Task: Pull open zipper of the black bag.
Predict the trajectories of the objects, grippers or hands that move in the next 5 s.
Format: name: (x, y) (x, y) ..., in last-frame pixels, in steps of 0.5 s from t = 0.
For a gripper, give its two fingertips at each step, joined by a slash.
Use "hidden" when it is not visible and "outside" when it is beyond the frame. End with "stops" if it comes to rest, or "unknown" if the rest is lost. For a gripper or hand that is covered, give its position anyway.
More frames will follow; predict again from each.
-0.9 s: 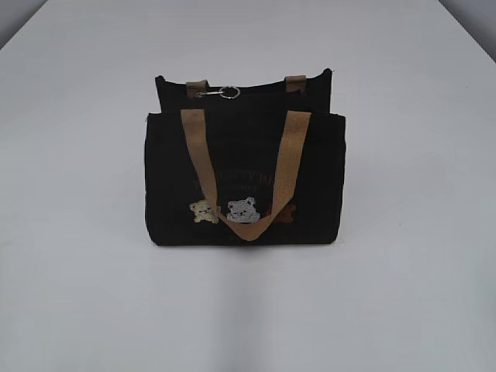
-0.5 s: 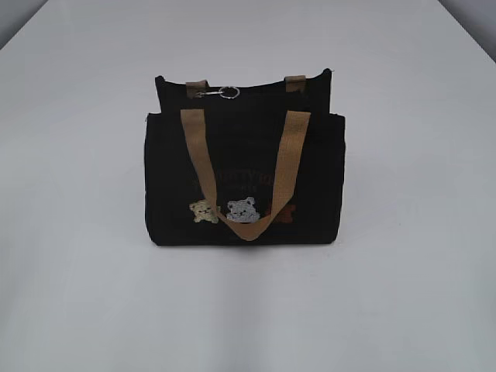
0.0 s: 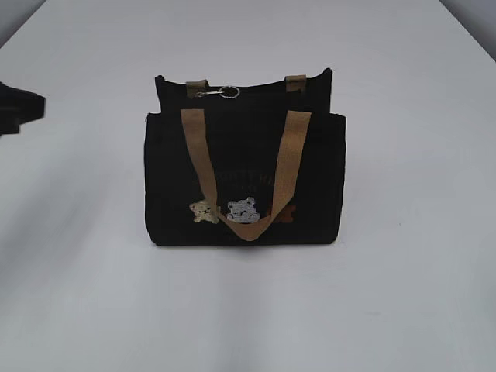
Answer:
robot's left gripper: (23, 98)/(43, 105) (92, 131)/(108, 143) (127, 141)/(145, 166) (163, 144)/(179, 162) (179, 158)/(181, 161) stops
robot's right gripper: outside outside outside outside outside outside (411, 49)/(436, 47) (237, 22)/(254, 34) (218, 73)/(235, 83) (222, 80)/(233, 86) (222, 91)/(222, 91)

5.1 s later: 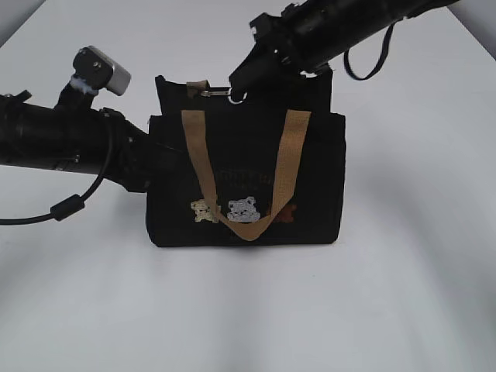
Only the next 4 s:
silver ring zipper pull: (227, 94) (332, 90) (311, 102) (307, 100) stops
robot's left gripper: (178, 158)/(181, 161) (179, 158)/(181, 161) (165, 153)/(182, 163) (71, 180)/(94, 185) outside stops
robot's right gripper: (233, 84)/(233, 84) (337, 78)/(337, 78) (333, 90)/(360, 94) (451, 185)/(486, 181) outside stops

